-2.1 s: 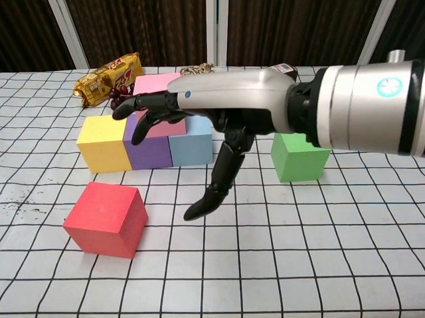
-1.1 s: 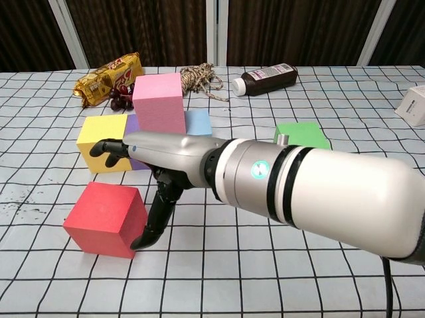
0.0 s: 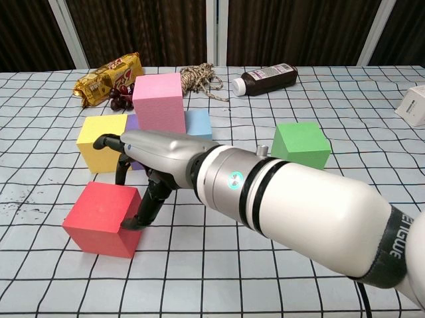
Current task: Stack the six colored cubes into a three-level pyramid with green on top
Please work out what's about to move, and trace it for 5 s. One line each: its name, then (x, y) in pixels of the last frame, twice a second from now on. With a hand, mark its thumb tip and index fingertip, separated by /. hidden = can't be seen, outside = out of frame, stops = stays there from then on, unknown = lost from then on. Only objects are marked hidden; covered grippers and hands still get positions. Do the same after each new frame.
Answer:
red cube: (105, 219) (100, 222) (100, 222) (100, 219) (87, 175) (61, 97) (51, 74) (67, 82) (78, 91) (83, 99) (86, 100)
five-fingered robot hand: (124, 225)/(96, 146) (119, 235)/(88, 144) (114, 252)/(82, 159) (109, 238)/(85, 154) (97, 191)/(76, 106) (75, 108)/(63, 31) (61, 80)/(53, 11) (73, 84)/(48, 15) (84, 93)/(54, 28) (89, 100)/(61, 38) (92, 102)/(64, 40)

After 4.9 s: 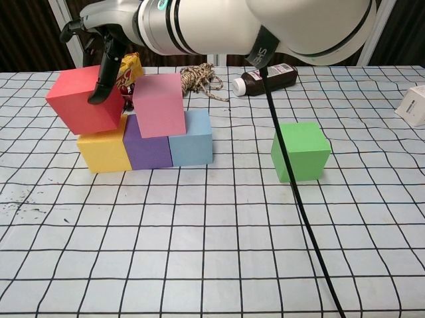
red cube: (86, 99) (89, 104) (92, 105) (98, 107) (102, 109) (102, 109) (102, 107) (105, 101) (109, 104) stops
five-fingered robot hand: (91, 101)/(64, 39) (94, 105)/(67, 45) (98, 106)/(70, 48) (103, 104)/(74, 46) (105, 102)/(75, 42) (102, 105)/(75, 45) (99, 101)/(73, 40) (102, 95)/(77, 33) (106, 97)/(80, 37) (110, 97)/(85, 36) (108, 99)/(84, 38)

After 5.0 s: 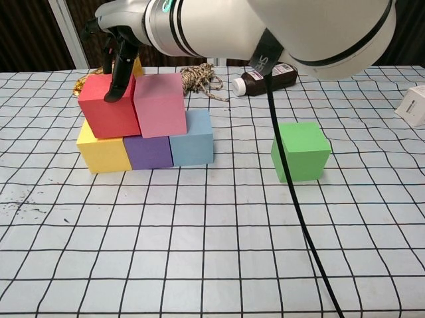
five-fingered robot hand: (108, 99)/(84, 38) (104, 100)/(82, 38) (107, 101)/(85, 38) (109, 102)/(87, 40) (111, 103)/(89, 42) (111, 104)/(90, 43) (127, 99)/(103, 33) (210, 86)/(179, 18) (298, 111)/(262, 42) (326, 159)/(285, 94) (315, 168)/(277, 105)

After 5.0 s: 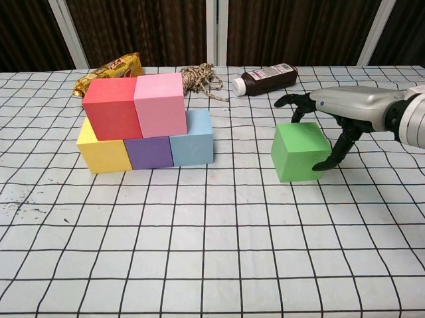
green cube: (300, 152) (231, 72) (154, 31) (121, 47) (120, 51) (118, 56) (117, 58) (116, 59) (117, 62) stops
five-fingered robot hand: (315, 168)/(277, 105) (242, 75)/(210, 39) (162, 28)/(134, 0) (127, 46)/(103, 0) (125, 51)/(101, 0) (122, 56)/(99, 0) (119, 58)/(97, 0) (118, 60)/(96, 0) (119, 63)/(97, 0) stops

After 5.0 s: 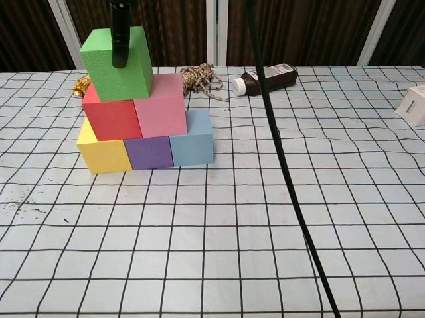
five-fingered robot hand: (119, 65)/(96, 0) (120, 66)/(97, 0) (120, 63)/(96, 0) (118, 59)/(94, 0) (182, 52)/(161, 0) (225, 90)/(205, 38) (235, 121)/(216, 70) (224, 129)/(207, 79) (216, 133)/(201, 83) (214, 136)/(198, 86) (213, 137)/(198, 86)

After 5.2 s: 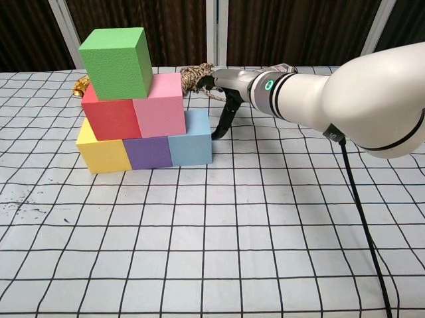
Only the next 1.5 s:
five-fingered robot hand: (212, 137)/(198, 86) (212, 136)/(199, 85) (238, 117)/(220, 64) (358, 114)/(334, 28)

